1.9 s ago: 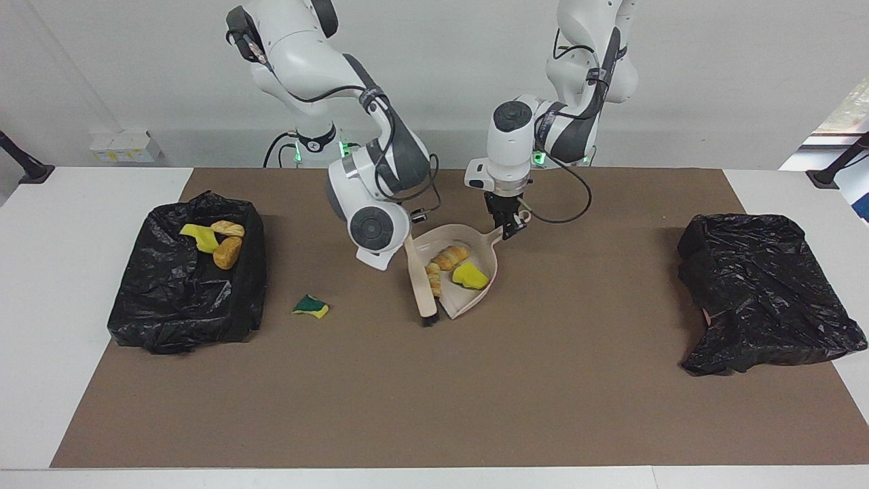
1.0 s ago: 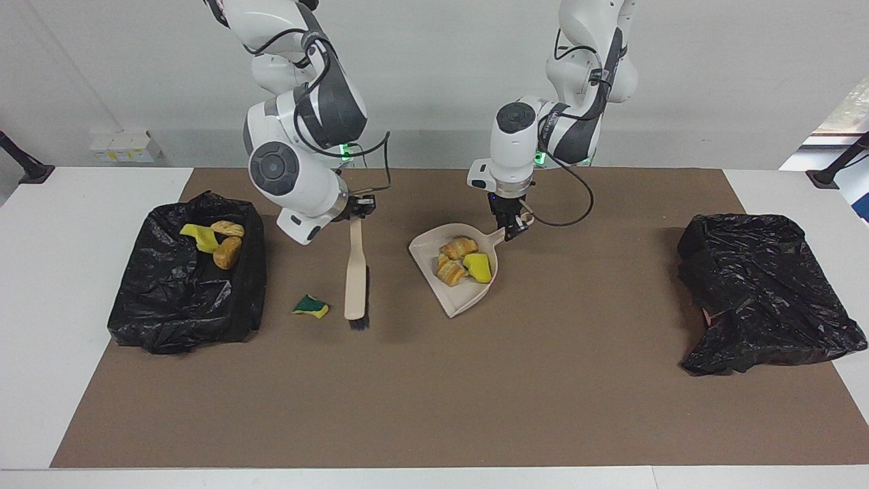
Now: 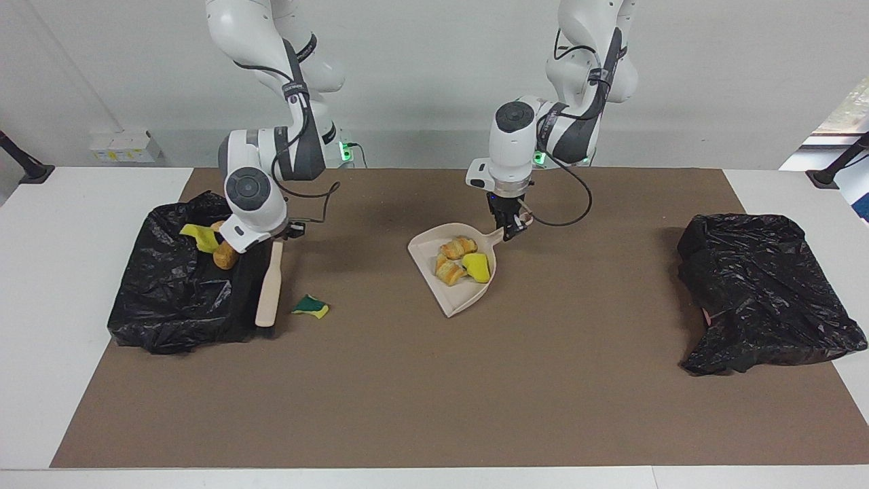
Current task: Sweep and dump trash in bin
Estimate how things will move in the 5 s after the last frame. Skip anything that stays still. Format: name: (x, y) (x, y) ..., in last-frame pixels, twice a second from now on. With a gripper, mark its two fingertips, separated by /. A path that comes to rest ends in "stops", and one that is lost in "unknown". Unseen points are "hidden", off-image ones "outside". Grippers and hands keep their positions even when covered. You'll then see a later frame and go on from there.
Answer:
beige hand brush: (270, 283) (336, 274) (405, 252) (411, 239) (409, 224) (429, 214) (444, 211) (453, 208) stops
beige dustpan: (458, 266) (458, 266) (457, 265) (460, 264) (482, 277) (538, 288) (613, 290) (683, 280) (750, 259) (798, 255) (818, 257)
green and yellow sponge: (311, 307) (357, 288) (429, 257) (438, 248) (460, 257) (513, 268) (583, 269) (651, 259) (716, 238) (757, 237) (752, 254)
yellow sponge piece: (477, 268) (477, 267) (477, 265) (479, 267) (502, 281) (559, 296) (634, 299) (705, 291) (773, 271) (820, 267) (838, 271)
golden croissant: (459, 249) (459, 248) (461, 245) (465, 246) (486, 259) (541, 269) (613, 271) (683, 263) (751, 243) (796, 239) (794, 247)
striped pastry piece: (449, 272) (450, 271) (450, 269) (453, 269) (474, 282) (528, 293) (602, 295) (671, 286) (736, 264) (779, 263) (776, 276)
robot's left gripper: (500, 232)/(506, 240) (500, 231)/(507, 239) (501, 230)/(508, 238) (504, 233)/(510, 242) (529, 251)/(535, 261) (589, 261)/(595, 273) (664, 265)/(673, 276) (747, 257)/(757, 268) (823, 235)/(832, 246) outside outside
robot's right gripper: (274, 236)/(285, 237) (332, 230)/(342, 229) (400, 208)/(409, 205) (394, 195)/(403, 192) (393, 181)/(402, 180) (425, 176)/(435, 175) (443, 172)/(452, 171) (443, 173)/(452, 172) (435, 180)/(462, 178) (389, 214)/(425, 216) (332, 224)/(371, 224)

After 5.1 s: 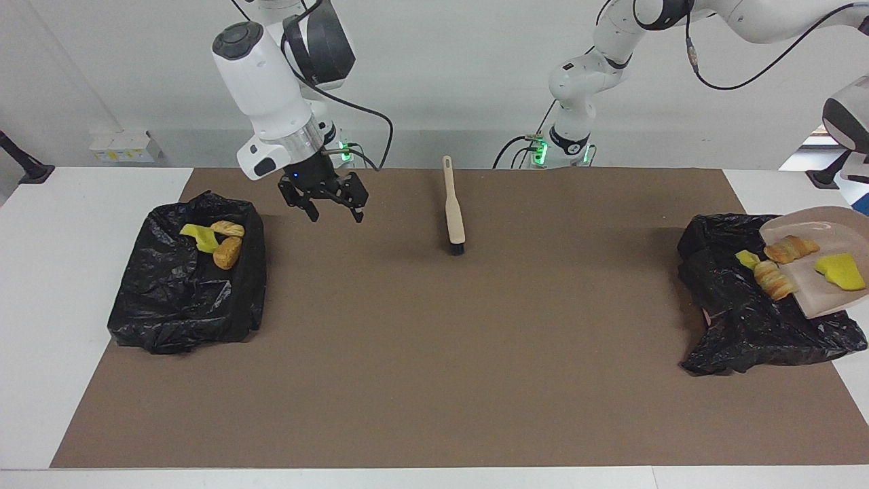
beige dustpan: (821, 258) (825, 247) (827, 228) (786, 243) (726, 263) (665, 267) (582, 268) (513, 287) (488, 314) (484, 320) (474, 325)
yellow sponge piece: (840, 272) (811, 281) (794, 286) stops
striped pastry piece: (773, 280) (754, 288) (755, 288) (755, 288) hidden (755, 288) stops
robot's left gripper: outside outside outside (856, 183)/outside (771, 202)/(787, 210) (689, 205)/(705, 211) (585, 203)/(600, 206) (508, 230)/(522, 232) (478, 260)/(491, 261) (467, 267)/(480, 266) (457, 274)/(474, 274)
robot's right gripper: (319, 220)/(359, 220) (275, 172)/(322, 178) (244, 154)/(292, 164) (237, 159)/(284, 170) (237, 159)/(284, 170) (239, 160)/(287, 169) (229, 161)/(277, 170) stops

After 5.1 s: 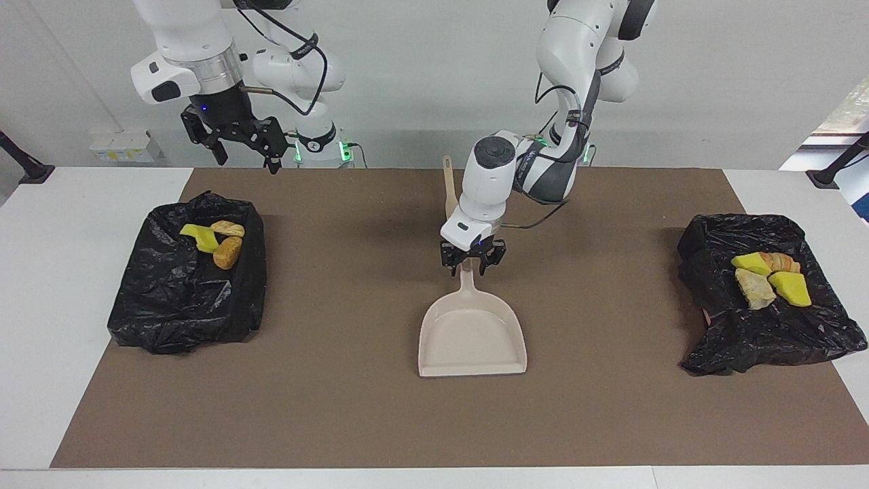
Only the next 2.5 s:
robot's left gripper: (454, 274)/(478, 273) (485, 280)/(523, 277) (563, 276)/(604, 274) (629, 249)/(673, 249) (651, 207)/(698, 207) (660, 195)/(707, 197)

